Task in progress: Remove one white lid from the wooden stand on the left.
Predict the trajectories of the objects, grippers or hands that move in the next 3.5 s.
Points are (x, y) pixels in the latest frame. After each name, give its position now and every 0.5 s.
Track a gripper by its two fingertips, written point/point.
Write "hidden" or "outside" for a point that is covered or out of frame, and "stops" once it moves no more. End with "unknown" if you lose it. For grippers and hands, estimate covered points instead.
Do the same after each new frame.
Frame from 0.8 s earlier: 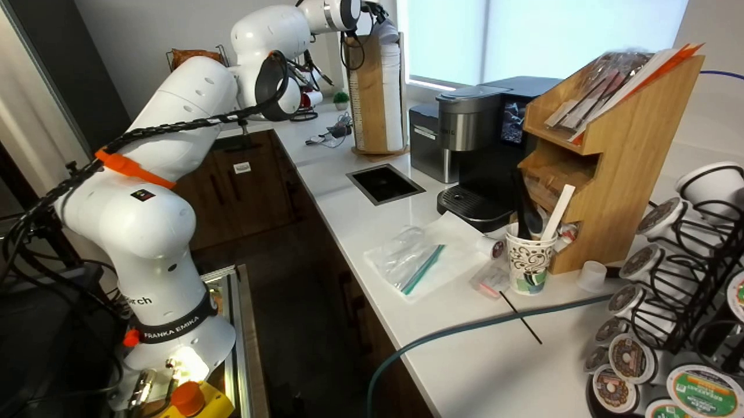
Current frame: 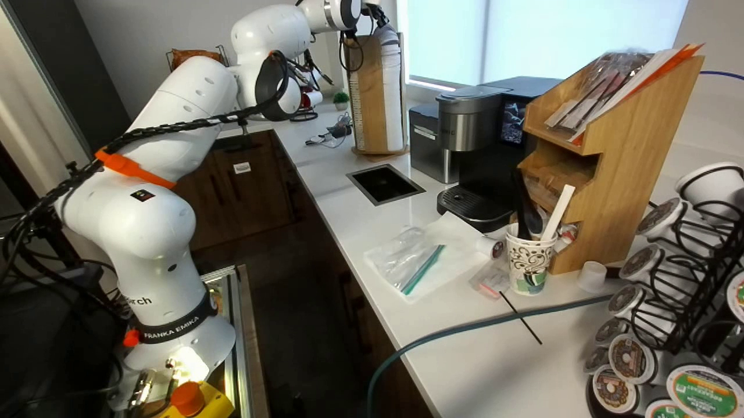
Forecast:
white cup lid: (387, 34) (387, 30) (386, 24) (383, 16) (380, 7) hidden hidden hidden
gripper: (388, 21)/(388, 21) (386, 13)/(386, 13) (382, 8)/(382, 8) outside outside outside outside outside

